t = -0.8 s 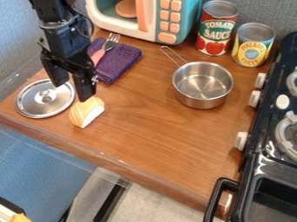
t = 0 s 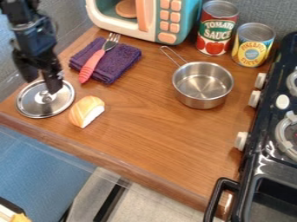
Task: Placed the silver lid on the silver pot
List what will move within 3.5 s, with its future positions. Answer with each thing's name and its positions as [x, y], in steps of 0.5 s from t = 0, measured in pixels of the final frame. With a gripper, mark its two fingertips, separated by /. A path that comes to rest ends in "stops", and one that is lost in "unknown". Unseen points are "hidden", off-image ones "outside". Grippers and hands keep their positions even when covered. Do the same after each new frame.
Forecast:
silver lid: [45, 98] [45, 97] [45, 96] [57, 85] [77, 67] [130, 58] [200, 67] [204, 77]
black robot gripper: [31, 80]/[55, 91] [35, 88]/[52, 95] [38, 95]/[49, 99] [52, 90]/[60, 92] [72, 77]/[81, 79] [126, 72]/[136, 73] [193, 81]/[202, 82] [198, 88]/[207, 89]

